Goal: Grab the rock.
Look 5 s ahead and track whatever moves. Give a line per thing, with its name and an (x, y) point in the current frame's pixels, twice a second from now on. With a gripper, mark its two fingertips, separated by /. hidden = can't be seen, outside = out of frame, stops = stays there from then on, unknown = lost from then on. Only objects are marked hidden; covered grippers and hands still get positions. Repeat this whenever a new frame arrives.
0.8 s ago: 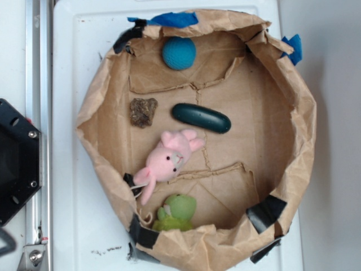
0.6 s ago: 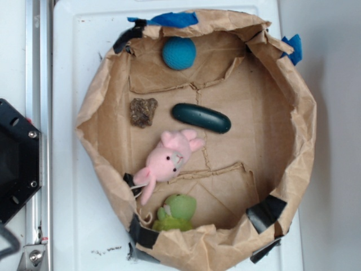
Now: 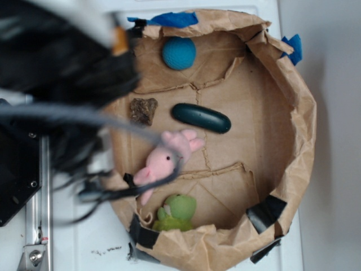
pink plush bunny: (168, 160) (168, 160) (168, 160) (168, 160) (168, 160) (168, 160) (168, 160) (168, 160) (168, 160) (163, 158) (155, 155)
robot's right gripper: (103, 75)/(105, 160) (200, 64)/(186, 130) (200, 65)/(185, 130) (192, 82)/(179, 144) (191, 112)/(172, 169) (202, 115)/(185, 171) (212, 119)/(194, 173) (207, 128)/(187, 183) (207, 128)/(186, 183) (169, 130)/(147, 183) (156, 105)/(137, 157)

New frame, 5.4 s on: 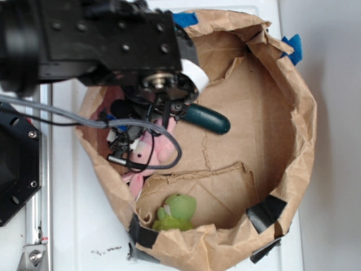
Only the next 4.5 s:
pink plush bunny: (151, 152) (154, 153) (159, 155) (154, 158) (149, 161) (153, 160) (157, 158) (160, 156) (163, 155) (168, 156)
robot's right gripper: (154, 95)/(133, 144) (167, 102)/(146, 148) (181, 111)/(162, 153) (183, 113)/(163, 155) (166, 121)/(143, 163) (156, 117)/(134, 159) (163, 114)/(145, 156) (164, 117)/(149, 151) (165, 117)/(150, 152) (182, 128)/(170, 172)

